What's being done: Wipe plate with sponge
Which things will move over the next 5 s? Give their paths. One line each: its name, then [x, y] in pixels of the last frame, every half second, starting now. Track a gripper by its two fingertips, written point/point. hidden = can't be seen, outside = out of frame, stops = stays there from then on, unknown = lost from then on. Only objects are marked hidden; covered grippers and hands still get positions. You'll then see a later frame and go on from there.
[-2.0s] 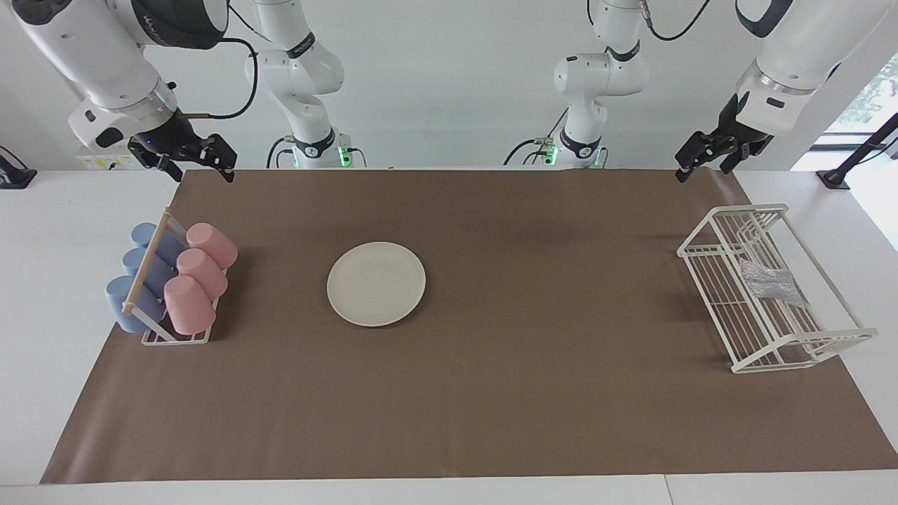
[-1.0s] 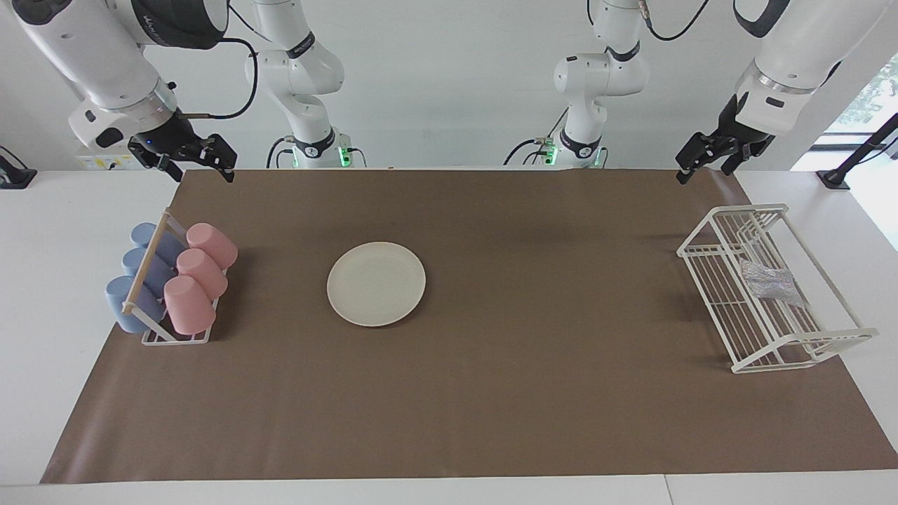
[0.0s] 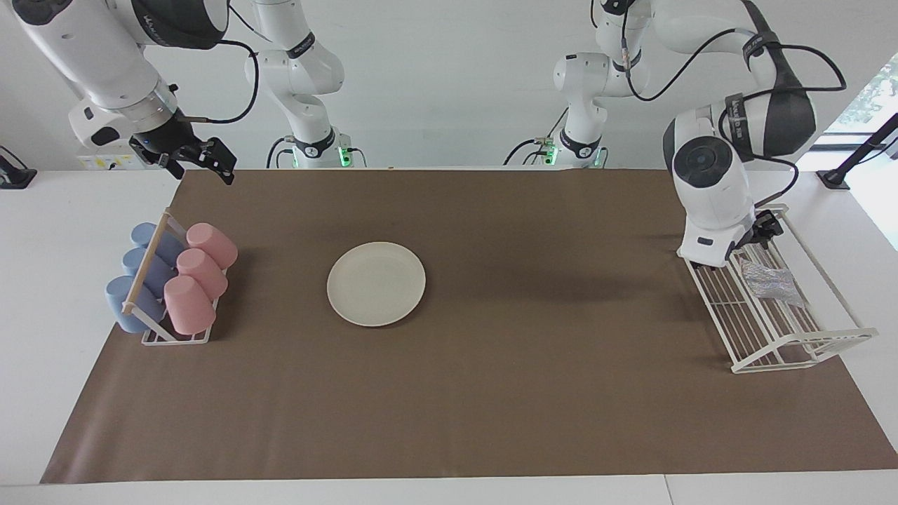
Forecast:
silver-grey sponge: [772, 285] [772, 285] [772, 285] [772, 285] [774, 287] [777, 287] [789, 281] [755, 259] [679, 237] [606, 222] [558, 212]
robot's left gripper: [715, 268]/[763, 248] [731, 297]/[778, 279] [734, 296]/[780, 277] [735, 293]/[775, 276] [750, 287]/[764, 280] [756, 284]/[759, 283] [774, 271]/[777, 270] [731, 242]/[734, 241] [675, 223]/[677, 223] [617, 218]/[618, 218] [572, 202]/[573, 203]
robot's right gripper: [183, 175]/[229, 182] [209, 166]/[237, 193] [242, 168]/[246, 205] [259, 170]/[250, 208] [261, 173]/[248, 211] [311, 168]/[307, 205] [303, 168]/[296, 204] [320, 167]/[313, 203] [349, 162]/[343, 197] [389, 160]/[382, 193] [434, 177]/[431, 209]

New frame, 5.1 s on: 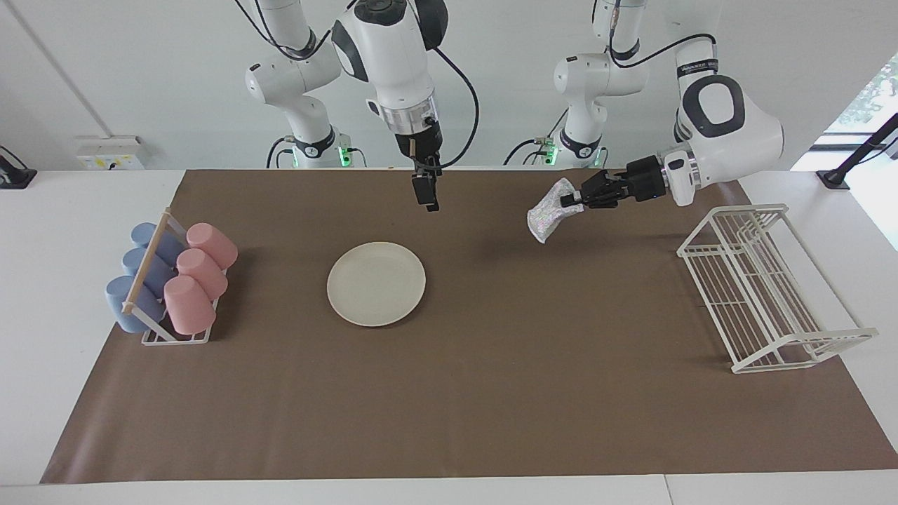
silver-grey sponge: [553, 210] [523, 206] [516, 201] stops
robot's left gripper: [567, 202]/[568, 203] [534, 198]/[535, 199] [530, 195]/[530, 196] stops
robot's right gripper: [437, 177]/[434, 210] [461, 172]/[462, 204] [482, 174]/[485, 205] [487, 175]/[493, 204] [490, 174]/[502, 201] [492, 179]/[504, 205] [493, 181]/[506, 207] [495, 184]/[508, 210] [499, 182]/[512, 207] [503, 192]/[511, 207] [506, 201]/[507, 205]

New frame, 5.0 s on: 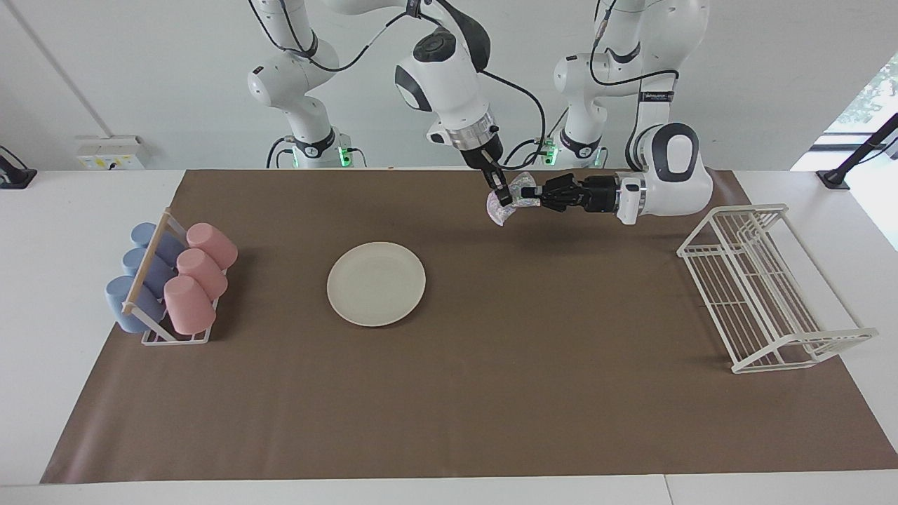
silver-grey sponge: [512, 198] [507, 201] [427, 242] [375, 269] [360, 274] [354, 278] [356, 283] [370, 285] [390, 284] [394, 288] [379, 293]
robot's left gripper: [524, 193]/[524, 194] [529, 187]/[526, 199] [535, 183]/[530, 202] [540, 190]/[538, 209] [558, 195]/[568, 213] [586, 196]/[609, 211] [624, 194]/[660, 203] [663, 188]/[708, 189] [671, 174]/[718, 174] [665, 182]/[711, 181] [664, 186]/[709, 185]
robot's right gripper: [506, 201]/[507, 205] [498, 207]/[499, 210] [421, 243]/[421, 247] [365, 267]/[365, 270] [351, 272]/[350, 274] [345, 276]/[344, 279] [350, 277]/[350, 280] [365, 286]/[364, 289] [388, 285]/[387, 288] [393, 291]/[392, 293] [370, 293]/[369, 296]

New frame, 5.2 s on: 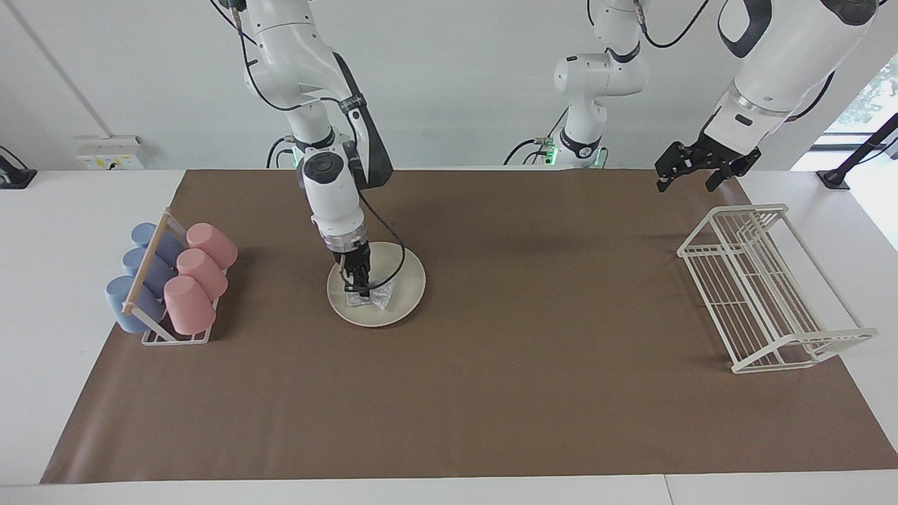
silver-grey sponge: [370, 295] [362, 292] [400, 288] [402, 286] [374, 285] [360, 286] [365, 285] [388, 283] [404, 273] [413, 253] [429, 237]
robot's left gripper: [664, 188]/[709, 187] [668, 189]/[713, 187] [678, 195]/[722, 192] [682, 197]/[725, 193] [686, 201]/[730, 197] [685, 202]/[729, 198] [683, 203]/[727, 199] [680, 202]/[724, 199] [680, 201]/[724, 198] [671, 199]/[705, 199] [628, 204]/[647, 213]
robot's right gripper: [356, 292]/[355, 295] [356, 291]/[356, 294] [400, 286]/[399, 289] [401, 286]/[400, 289] [370, 284]/[369, 286] [351, 285]/[350, 288] [362, 286]/[361, 289] [395, 282]/[394, 284] [393, 277]/[392, 280] [395, 260]/[395, 263] [424, 232]/[423, 235]

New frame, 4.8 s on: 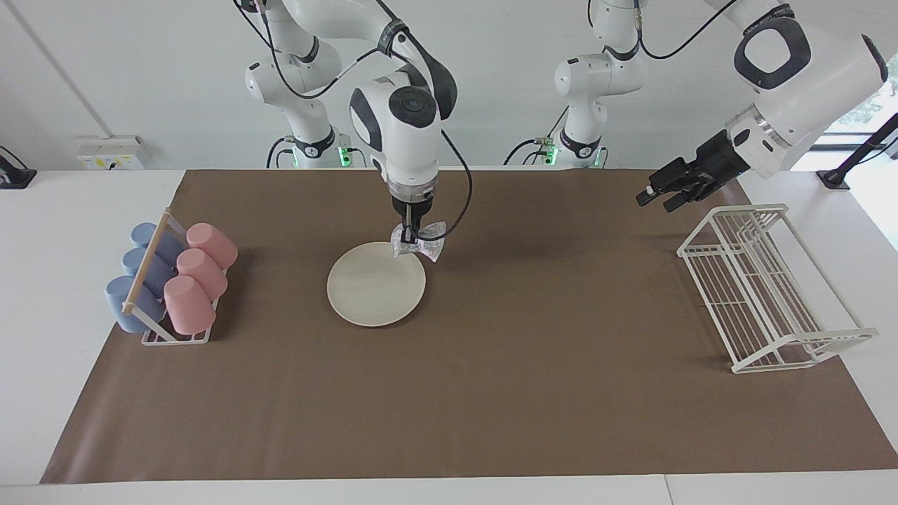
silver-grey sponge: [418, 241] [443, 231] [473, 220] [489, 227] [487, 230] [487, 230] [487, 230] [488, 230] [491, 229] [501, 229] [535, 228]
robot's left gripper: [645, 200]/[670, 206] [606, 203]/[616, 219] [571, 205]/[577, 227] [534, 197]/[536, 222] [520, 205]/[524, 230] [513, 212]/[517, 236] [507, 223]/[508, 226] [507, 223]/[507, 225] [509, 222]/[509, 223] [523, 221]/[523, 222] [554, 216]/[555, 217]
robot's right gripper: [412, 241]/[411, 244] [450, 226]/[450, 229] [475, 217]/[475, 220] [483, 228]/[483, 231] [482, 231]/[482, 234] [482, 231]/[482, 234] [482, 231]/[482, 234] [481, 229]/[482, 233] [447, 203]/[448, 234] [323, 217]/[329, 256] [207, 185]/[229, 216]

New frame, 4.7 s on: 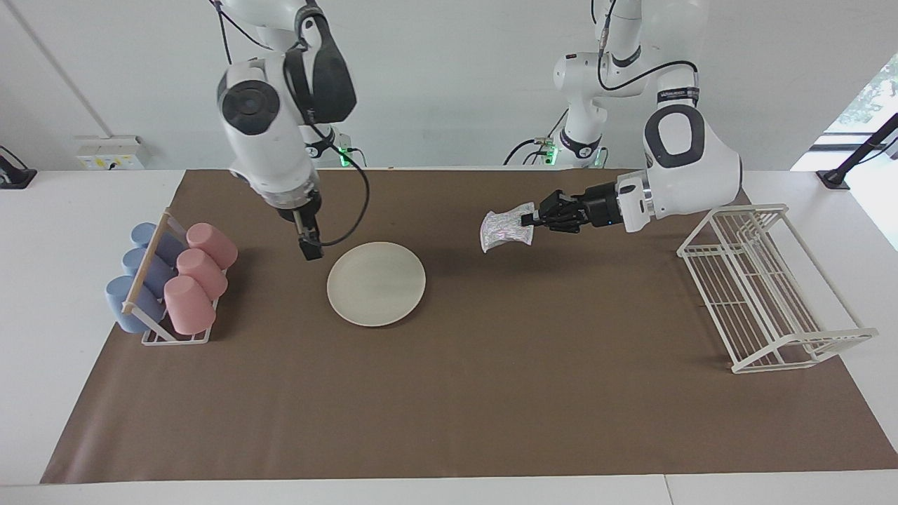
silver-grey sponge: [508, 229] [557, 227] [626, 227] [693, 225] [752, 223] [774, 232] [768, 258] [760, 264] stops
robot's left gripper: [536, 218]/[537, 219] [572, 217]/[574, 217] [631, 214]/[633, 214] [693, 211]/[696, 210] [747, 204]/[750, 203] [765, 227]/[768, 226] [750, 255]/[752, 254] [742, 262]/[744, 261] [730, 271]/[753, 257] [707, 281]/[747, 256] [708, 277]/[750, 249]
robot's right gripper: [263, 204]/[275, 241] [193, 184]/[224, 208] [200, 194]/[245, 200] [214, 197]/[261, 199] [203, 203]/[252, 203] stops

